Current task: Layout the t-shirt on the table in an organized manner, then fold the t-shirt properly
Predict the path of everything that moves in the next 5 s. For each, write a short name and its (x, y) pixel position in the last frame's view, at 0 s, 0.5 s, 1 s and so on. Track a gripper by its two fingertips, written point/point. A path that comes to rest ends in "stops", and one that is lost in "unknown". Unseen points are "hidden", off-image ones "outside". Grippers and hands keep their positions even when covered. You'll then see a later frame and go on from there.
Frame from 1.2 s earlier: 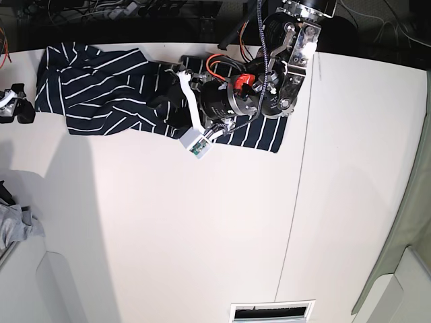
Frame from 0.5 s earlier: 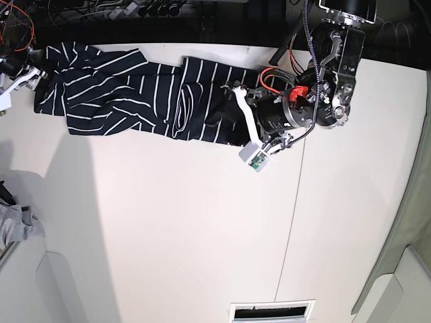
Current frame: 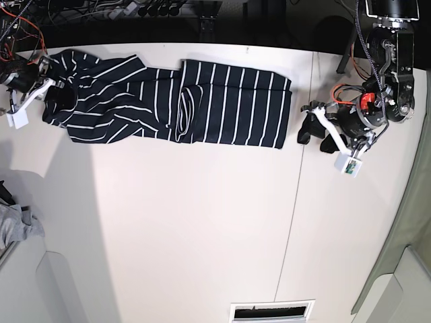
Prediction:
navy white-striped t-shirt: (167, 101) (178, 121) (194, 119) (209, 117) (216, 114) (216, 113) (215, 111) (228, 111) (251, 114) (257, 114) (257, 114)
robot's left gripper: (315, 151)/(292, 142) (271, 114)/(249, 105) (281, 114)/(260, 106) (309, 111)/(289, 106) (326, 109)/(308, 102) (358, 132)/(356, 131) (260, 122)/(259, 121) (247, 101)/(246, 100) (275, 160)/(274, 160) (291, 170)/(291, 169) (337, 96)/(337, 96)
robot's right gripper: (68, 108)/(67, 107) (120, 155)/(118, 155) (239, 107)/(218, 122) (270, 109)/(249, 128) (286, 76)/(271, 103) (288, 139)/(288, 140) (214, 197)/(214, 197) (211, 156)/(211, 156) (228, 113)/(228, 113) (231, 130)/(231, 130) (163, 97)/(163, 97)

